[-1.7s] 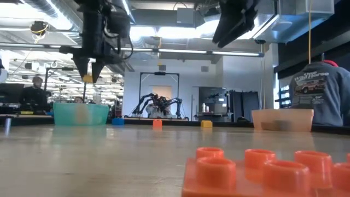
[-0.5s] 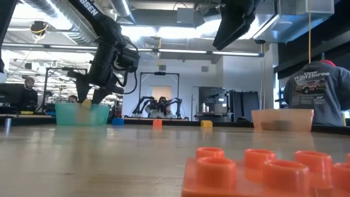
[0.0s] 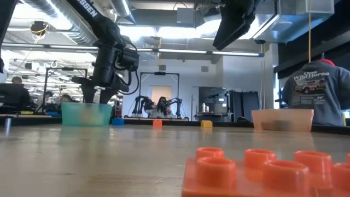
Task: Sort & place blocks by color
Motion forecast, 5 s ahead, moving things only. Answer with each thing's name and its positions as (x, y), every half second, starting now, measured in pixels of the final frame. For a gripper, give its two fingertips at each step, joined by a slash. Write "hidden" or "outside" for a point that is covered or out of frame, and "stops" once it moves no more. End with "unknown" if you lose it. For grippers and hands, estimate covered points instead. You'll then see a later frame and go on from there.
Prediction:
long yellow block: (206, 124) (206, 124) (206, 124) (206, 124) (206, 124) (206, 124) (206, 124) (200, 123) (184, 92) (165, 50) (163, 41)
robot's left gripper: (90, 109)/(100, 111) (94, 89)/(104, 91) (101, 65)/(111, 62) (104, 63)/(113, 60) (104, 63)/(114, 60) (105, 63)/(114, 60) (105, 63)/(114, 60) (105, 63)/(114, 60) (111, 60)/(112, 59) (140, 40)/(136, 43) (152, 26)/(145, 32)
robot's right gripper: (215, 47)/(218, 51) (212, 53)/(219, 58) (206, 84)/(217, 87) (199, 110)/(210, 112) (202, 114)/(213, 115) (199, 122)/(211, 125) (204, 130)/(215, 131) (199, 124)/(204, 125) (187, 94)/(189, 96) (170, 48)/(170, 55) (163, 25)/(162, 35)

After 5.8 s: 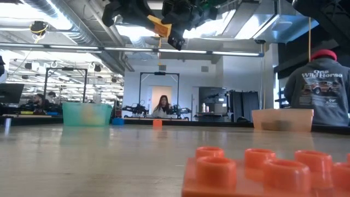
long yellow block: (159, 26) (139, 41) (118, 57) (96, 76) (90, 97) (90, 106) (92, 111) (94, 117) stops
robot's left gripper: (157, 25)/(155, 28) (152, 31)/(149, 34) (124, 51)/(123, 53) (93, 73)/(95, 73) (88, 96)/(90, 97) (83, 102)/(86, 105) (87, 99)/(90, 102) (103, 62)/(107, 62) (102, 56)/(106, 56) (104, 58)/(108, 58) (137, 71)/(141, 69)
robot's right gripper: (163, 22)/(161, 32) (162, 22)/(161, 37) (170, 37)/(173, 50) (179, 42)/(184, 48) (177, 40)/(181, 46) (176, 39)/(181, 46) (180, 41)/(184, 48) (169, 64)/(170, 65) (161, 84)/(163, 85) (160, 102)/(163, 104) (178, 73)/(182, 77)

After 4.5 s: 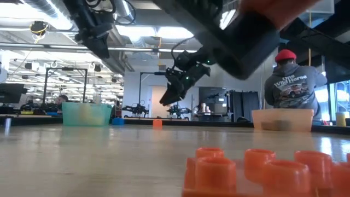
orange-red block: (157, 124) (157, 124) (157, 124) (157, 124) (157, 124) (157, 124) (157, 124) (161, 124) (164, 124) (155, 106) (114, 60)
robot's left gripper: (104, 58)/(108, 58) (137, 71)/(141, 69) (153, 99)/(158, 99) (158, 113)/(163, 115) (153, 114)/(158, 115) (155, 114)/(159, 115) (158, 120)/(162, 121) (162, 121)/(165, 121) (164, 124)/(165, 126) (157, 115)/(158, 116) (121, 64)/(119, 60)
robot's right gripper: (160, 102)/(163, 104) (178, 73)/(182, 77) (194, 33)/(197, 39) (199, 35)/(202, 42) (199, 35)/(202, 42) (199, 35)/(202, 42) (199, 35)/(202, 42) (199, 35)/(203, 42) (199, 35)/(203, 42) (200, 36)/(204, 43) (202, 38)/(205, 44)

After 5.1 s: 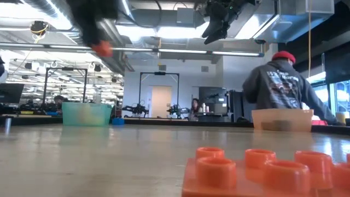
robot's left gripper: (105, 55)/(104, 49) outside outside outside outside outside (9, 27)/outside (14, 26)/outside stops
robot's right gripper: (202, 38)/(204, 44) (202, 38)/(204, 44) (202, 38)/(204, 44) (202, 38)/(204, 44) (207, 31)/(206, 38) outside/(239, 15) outside/(269, 1) outside/(267, 5) outside/(276, 85) outside/(296, 120) outside

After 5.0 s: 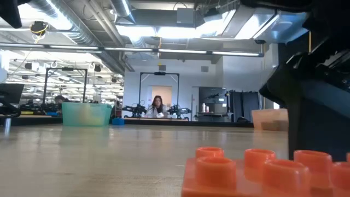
long orange-red block: (269, 177) (269, 177) (269, 177) (264, 175) (239, 154) (191, 105) hidden hidden hidden hidden hidden
robot's left gripper: (16, 26)/outside (23, 25)/(3, 13) (23, 25)/(3, 13) (23, 25)/(3, 13) (26, 25)/(8, 13) (31, 22)/(6, 14) (63, 1)/(44, 8) outside outside outside outside
robot's right gripper: outside outside outside outside outside (214, 118)/(211, 115) (121, 1)/(128, 19) outside outside outside outside

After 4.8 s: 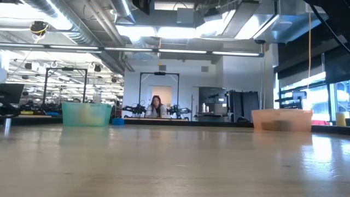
robot's left gripper: outside outside outside (70, 8)/(60, 10) outside outside outside outside outside outside (54, 46)/(60, 43)
robot's right gripper: outside outside outside outside outside/(142, 14) (149, 18)/(149, 30) (149, 20)/(148, 31) (150, 27)/(150, 36) (151, 37)/(153, 44) (158, 50)/(161, 54) (158, 52)/(162, 55)

